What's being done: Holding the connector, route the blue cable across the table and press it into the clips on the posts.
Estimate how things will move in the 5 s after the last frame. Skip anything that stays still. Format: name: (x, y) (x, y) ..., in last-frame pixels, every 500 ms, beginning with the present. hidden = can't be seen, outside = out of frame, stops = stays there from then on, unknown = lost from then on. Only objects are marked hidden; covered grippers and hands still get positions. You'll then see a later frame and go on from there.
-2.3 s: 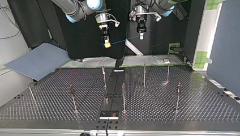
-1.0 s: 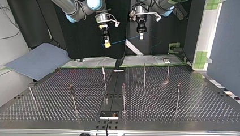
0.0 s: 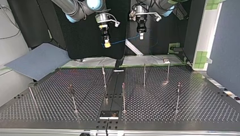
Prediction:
blue cable with connector: (137, 36) (137, 36) (137, 36) (137, 36) (137, 36) (137, 37) (138, 37) (138, 37) (139, 37) (140, 35) (144, 37)
robot's left gripper: (142, 39) (142, 39) (142, 39) (142, 39) (142, 39) (141, 39) (142, 40) (142, 40) (142, 40) (142, 40) (149, 40)
robot's right gripper: (108, 45) (108, 45) (108, 45) (108, 45) (108, 45) (108, 45) (108, 45) (108, 45) (108, 43) (108, 36) (112, 40)

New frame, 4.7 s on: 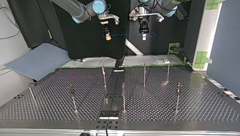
blue cable with connector: (141, 35) (146, 38) (150, 45) (153, 51) (156, 56) (161, 61) (168, 68) (174, 74) (175, 79) (176, 83) (176, 84)
robot's left gripper: (145, 39) (151, 43) (157, 48) (164, 51) (173, 57) (175, 65) (186, 71) (193, 79) (194, 85) (195, 87) (199, 92)
robot's right gripper: (109, 37) (114, 43) (118, 53) (123, 59) (126, 66) (133, 69) (139, 71) (143, 78) (146, 80) (149, 86) (150, 91)

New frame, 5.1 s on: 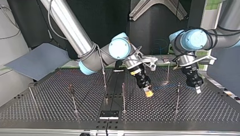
blue cable with connector: (176, 85) (176, 87) (175, 89) (174, 89) (173, 88) stops
robot's left gripper: (199, 93) (194, 99) (195, 101) (196, 99) (194, 93) (190, 82) (187, 75) (190, 76) (181, 72) (170, 78) (167, 83)
robot's right gripper: (150, 91) (147, 91) (146, 93) (144, 94) (140, 94) (139, 94) (137, 95) stops

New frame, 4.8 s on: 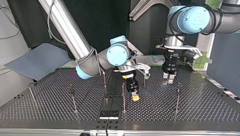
blue cable with connector: (172, 88) (171, 88) (171, 89) (170, 86) (169, 83) (168, 79) (167, 75) (167, 69) (168, 65) stops
robot's left gripper: (168, 80) (169, 89) (166, 96) (166, 96) (165, 92) (163, 83) (160, 76) (159, 68) (156, 57) (154, 56) (154, 58)
robot's right gripper: (136, 95) (136, 95) (136, 95) (136, 95) (136, 95) (135, 90) (134, 82) (132, 75) (129, 69) (132, 61) (132, 63)

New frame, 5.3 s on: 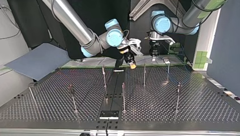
blue cable with connector: (169, 67) (168, 68) (167, 69) (166, 70) (164, 72) (163, 74) (163, 73) (163, 69) (163, 66) stops
robot's left gripper: (154, 60) (154, 66) (155, 72) (155, 75) (156, 79) (158, 81) (158, 78) (156, 73) (153, 70) (154, 61) (144, 54)
robot's right gripper: (133, 64) (128, 67) (125, 69) (123, 71) (119, 73) (119, 77) (119, 77) (119, 75) stops

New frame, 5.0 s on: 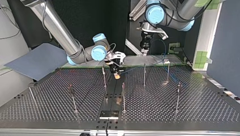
blue cable with connector: (163, 65) (162, 65) (161, 65) (160, 65) (160, 66) (159, 66) (158, 66) (158, 67) (158, 67) stops
robot's left gripper: (144, 54) (140, 60) (137, 66) (135, 69) (134, 69) (133, 72) (133, 72) (133, 72) (132, 73) (134, 75) (135, 79)
robot's right gripper: (118, 75) (117, 74) (116, 75) (116, 75) (115, 75) (116, 75) (115, 75) (115, 75) (114, 78) (111, 81) (108, 81)

